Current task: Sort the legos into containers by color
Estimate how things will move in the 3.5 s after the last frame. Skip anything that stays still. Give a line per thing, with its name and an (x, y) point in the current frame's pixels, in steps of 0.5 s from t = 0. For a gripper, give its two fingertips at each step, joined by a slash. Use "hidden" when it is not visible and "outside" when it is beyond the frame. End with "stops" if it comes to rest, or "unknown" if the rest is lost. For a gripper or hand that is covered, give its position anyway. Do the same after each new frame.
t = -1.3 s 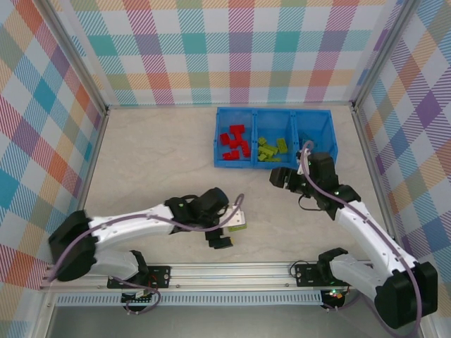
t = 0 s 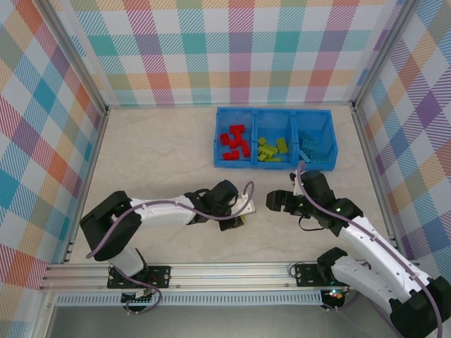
lime green lego brick: (241, 218) (284, 154) hidden (283, 156) stops
robot's left gripper: (240, 214)/(241, 219) (280, 149)/(284, 154) (278, 134)/(290, 145) (235, 128)/(260, 143) (152, 164)/(180, 166) (129, 181)/(155, 177) (143, 172)/(166, 169) (144, 170)/(167, 168)
robot's right gripper: (268, 200)/(286, 202) (269, 190)/(285, 193) (272, 190)/(288, 192) (279, 184)/(305, 185) (293, 170)/(319, 169) (302, 166)/(327, 167) (293, 169)/(317, 166) (298, 155)/(321, 154)

